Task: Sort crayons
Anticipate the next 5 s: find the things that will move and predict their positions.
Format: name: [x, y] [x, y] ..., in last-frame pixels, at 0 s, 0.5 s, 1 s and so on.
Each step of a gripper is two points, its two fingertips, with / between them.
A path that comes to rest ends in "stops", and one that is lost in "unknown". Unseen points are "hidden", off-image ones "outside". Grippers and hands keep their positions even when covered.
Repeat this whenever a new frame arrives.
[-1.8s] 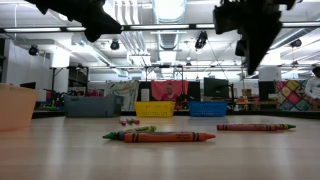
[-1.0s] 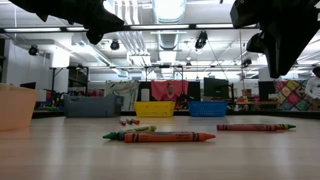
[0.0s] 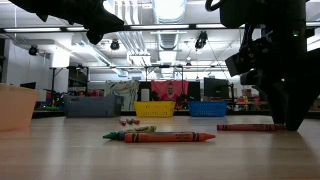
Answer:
green crayon: [267, 127] [255, 115] [216, 91] [181, 86] [160, 91] [156, 102] hidden hidden hidden hidden hidden
robot's left gripper: [124, 28]/[124, 24] [126, 29]/[126, 26] [138, 47]/[138, 44] [134, 33]/[134, 30] [133, 27]/[133, 24] [133, 27]/[133, 24] [133, 27]/[133, 24] [132, 29]/[132, 25] [128, 23]/[127, 19] [133, 39]/[132, 36] [117, 85]/[113, 85]
robot's right gripper: [293, 129]/[283, 126] [279, 121]/[279, 121] [229, 89]/[229, 89] [186, 86]/[186, 86] [164, 92]/[164, 92] [165, 102]/[165, 102] [165, 103]/[165, 103] [172, 90]/[173, 90] [178, 49]/[179, 50] [172, 21]/[172, 24] [202, 31]/[202, 34]

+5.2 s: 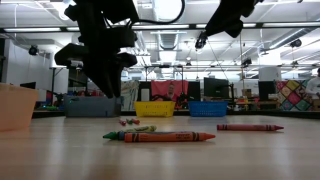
red crayon: [122, 122] [122, 122] [122, 122] [122, 122] [121, 122] [121, 118] [126, 100] [130, 81] [139, 60] [150, 39] [161, 17]
robot's left gripper: [117, 95]/[112, 96] [126, 98]/[116, 101] [124, 113]/[114, 116] [124, 118]/[114, 122] [121, 120]/[114, 122] [118, 122]/[113, 124] [113, 124]/[113, 124] [119, 98]/[119, 98] [143, 23]/[143, 23] [149, 16]/[149, 16] [160, 17]/[160, 17]
robot's right gripper: [208, 32]/[207, 35] [207, 32]/[207, 36] [207, 33]/[207, 36] [207, 33]/[207, 36] [207, 33]/[207, 36] [207, 32]/[207, 36] [207, 32]/[207, 36] [204, 30]/[203, 33] [187, 9]/[186, 11] [165, 5]/[166, 8] [159, 5]/[161, 10]

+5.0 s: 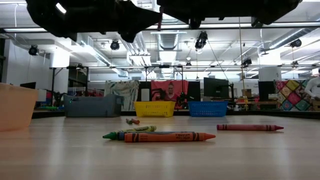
red crayon: [161, 17] [165, 19] [173, 32] [192, 65] [211, 97] hidden hidden hidden hidden hidden hidden
robot's left gripper: [160, 17]/[160, 17] [165, 16]/[165, 16] [160, 26]/[161, 21] [145, 20]/[146, 15] [146, 25]/[147, 21] [146, 25]/[147, 21] [146, 25]/[147, 21] [143, 40]/[144, 36] [126, 69]/[123, 67] [128, 98]/[119, 102] [130, 113]/[121, 117]
robot's right gripper: [159, 5]/[161, 10] [160, 7]/[160, 8] [164, 16]/[164, 16] [184, 66]/[184, 66] [204, 99]/[204, 99] [203, 104]/[203, 103] [203, 102]/[203, 102] [200, 72]/[200, 72] [217, 50]/[216, 52] [245, 58]/[244, 61] [241, 51]/[240, 54]

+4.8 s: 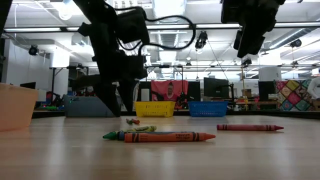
green crayon: [129, 122] [129, 122] [127, 121] [121, 121] [122, 109] [133, 84] [148, 81] [151, 92] hidden hidden hidden
robot's left gripper: [129, 111]/[119, 115] [130, 114]/[121, 118] [131, 115]/[122, 119] [126, 124]/[120, 126] [117, 121]/[117, 121] [138, 78]/[138, 78] [150, 78]/[150, 78] [153, 95]/[153, 95] [155, 101]/[155, 101] [154, 99]/[153, 99] [155, 52]/[155, 52]
robot's right gripper: [243, 52]/[241, 56] [241, 51]/[240, 54] [241, 51]/[239, 54] [240, 51]/[239, 54] [240, 51]/[238, 54] [240, 51]/[239, 54] [240, 51]/[238, 54] [239, 51]/[238, 54] [239, 51]/[238, 54] [239, 51]/[238, 54] [235, 59]/[235, 62]

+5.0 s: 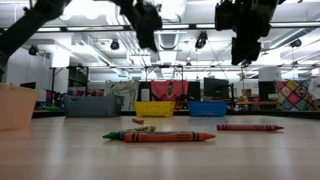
red crayon: [250, 127] [250, 127] [250, 127] [250, 127] [250, 128] [246, 123] [224, 103] [199, 88] hidden hidden hidden
robot's left gripper: [155, 52]/[155, 52] outside outside outside outside outside outside outside outside outside outside
robot's right gripper: [235, 59]/[235, 62] [241, 77]/[240, 80] [238, 81]/[237, 84] [259, 106]/[255, 106] [263, 127]/[259, 125] [262, 133]/[262, 132] [230, 101]/[230, 101] [191, 82]/[191, 82] [206, 88]/[206, 88] [211, 102]/[211, 102] [212, 107]/[212, 107]

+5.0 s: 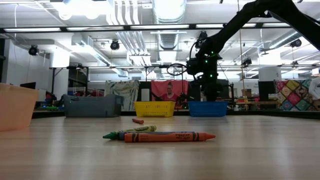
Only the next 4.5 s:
orange crayon: [138, 121] [138, 121] [138, 121] [138, 121] [138, 121] [138, 121] [138, 121] [138, 121] [142, 114] [134, 80]
robot's left gripper: outside outside outside [126, 5]/[126, 5] [133, 32]/[133, 32] [138, 83]/[138, 83] [140, 111]/[134, 113] [140, 118]/[134, 121] [137, 119]/[136, 119] [131, 87]/[131, 87]
robot's right gripper: [212, 107]/[212, 107] [211, 108]/[211, 107] [206, 86]/[206, 86] [197, 62]/[197, 62] [186, 50]/[186, 51] [187, 45]/[186, 47] [188, 48]/[188, 49] [190, 50]/[189, 51] [190, 50]/[189, 52] [192, 54]/[192, 56]

